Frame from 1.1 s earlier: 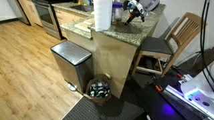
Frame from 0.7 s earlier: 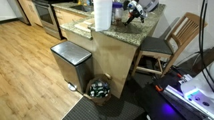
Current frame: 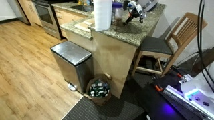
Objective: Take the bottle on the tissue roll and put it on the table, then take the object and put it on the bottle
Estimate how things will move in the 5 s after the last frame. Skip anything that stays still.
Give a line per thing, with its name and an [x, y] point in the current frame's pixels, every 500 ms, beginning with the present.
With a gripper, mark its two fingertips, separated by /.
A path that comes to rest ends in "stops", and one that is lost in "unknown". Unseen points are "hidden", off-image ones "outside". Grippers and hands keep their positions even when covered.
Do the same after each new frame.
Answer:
gripper: [124, 25]/[127, 22] [124, 24]/[126, 22] [125, 23]/[126, 23] [126, 22]/[126, 22] outside outside outside outside outside [120, 1]/[120, 1] [116, 2]/[117, 2]

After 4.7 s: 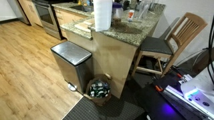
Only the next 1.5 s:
gripper: [118, 2]/[118, 2] [116, 2]/[116, 2] [118, 2]/[120, 1] outside

